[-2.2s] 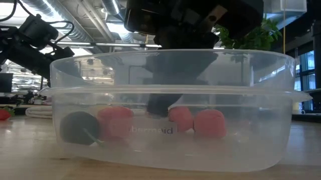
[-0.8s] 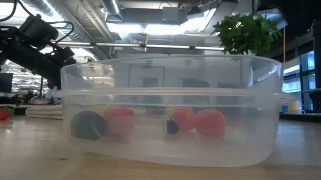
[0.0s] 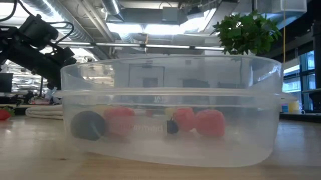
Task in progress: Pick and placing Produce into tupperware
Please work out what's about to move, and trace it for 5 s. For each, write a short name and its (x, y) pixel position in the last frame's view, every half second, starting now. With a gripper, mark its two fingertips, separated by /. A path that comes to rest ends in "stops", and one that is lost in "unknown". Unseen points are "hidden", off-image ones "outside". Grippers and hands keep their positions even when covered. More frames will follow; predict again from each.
leafy red strawberry: hidden hidden hidden hidden hidden hidden hidden hidden hidden (149, 46) (141, 101)
robot's right gripper: outside outside outside outside outside outside outside outside outside/(223, 11) (137, 48)/(137, 58) (129, 102)/(129, 105)

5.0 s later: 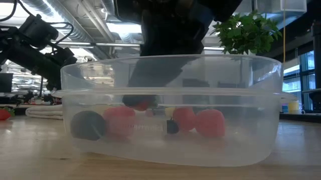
leafy red strawberry: (141, 101) (143, 102) (143, 102) (143, 106) (140, 123) stops
robot's right gripper: (129, 102)/(129, 105) (131, 103)/(131, 107) (130, 103)/(132, 107) (130, 103)/(132, 108) (130, 97)/(133, 106) (162, 8)/(161, 23) (188, 57)/(188, 59) (185, 64)/(186, 64) (183, 63)/(185, 63) (176, 77)/(184, 79) (175, 100)/(184, 99)

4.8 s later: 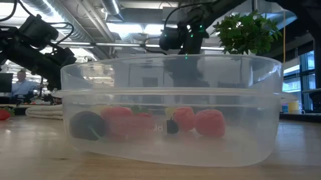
red strawberry: hidden hidden hidden hidden hidden hidden hidden hidden (171, 22) (165, 48) (165, 74)
robot's right gripper: (177, 98)/(186, 98) (176, 107)/(185, 105) (179, 117)/(187, 114) (179, 116)/(185, 114) (180, 116)/(183, 115) (180, 116)/(183, 115) (183, 109)/(186, 108) (182, 58)/(183, 62) (176, 18)/(173, 30) (172, 63)/(165, 70) (173, 81)/(166, 86)

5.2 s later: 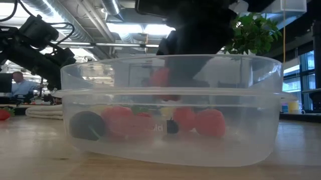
red strawberry: (166, 84) (166, 85) (165, 84) (162, 83) (161, 82) (158, 84) (156, 91) (153, 119) stops
robot's right gripper: (173, 93)/(166, 97) (174, 94)/(167, 98) (171, 93)/(165, 97) (172, 92)/(164, 97) (170, 90)/(161, 96) (166, 91)/(159, 96) (161, 92)/(156, 95) (162, 92)/(155, 95) (165, 74)/(159, 83) (161, 17)/(159, 25) (162, 44)/(166, 45)

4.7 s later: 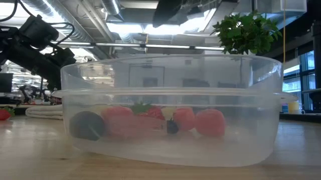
yellow lemon: (169, 112) (172, 112) (172, 112) (169, 112) (165, 112) (162, 112) (161, 112) (160, 105) (160, 81) (162, 46) (170, 5)
robot's right gripper: (155, 24)/(156, 27) (164, 49)/(169, 51) (167, 61)/(169, 60) (169, 95)/(167, 93) (168, 107)/(165, 103) (169, 117)/(167, 114) (170, 117)/(169, 115) (170, 117)/(169, 115) (163, 85)/(163, 86) (168, 50)/(166, 56) outside/(176, 19)

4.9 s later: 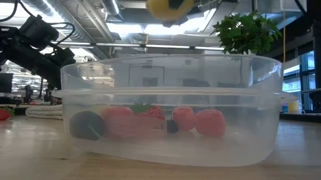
yellow lemon: (170, 5) (171, 1) (170, 14) (170, 38) (170, 63) (168, 84) (164, 101) (160, 118) (165, 117) stops
robot's right gripper: (179, 6)/(171, 24) outside (185, 20)/(167, 46) (185, 74)/(168, 85) (188, 110)/(168, 113) (190, 109)/(167, 113) (190, 109)/(168, 113) (195, 107)/(167, 113) (214, 64)/(179, 87) (189, 44)/(173, 65) (162, 3)/(160, 21)

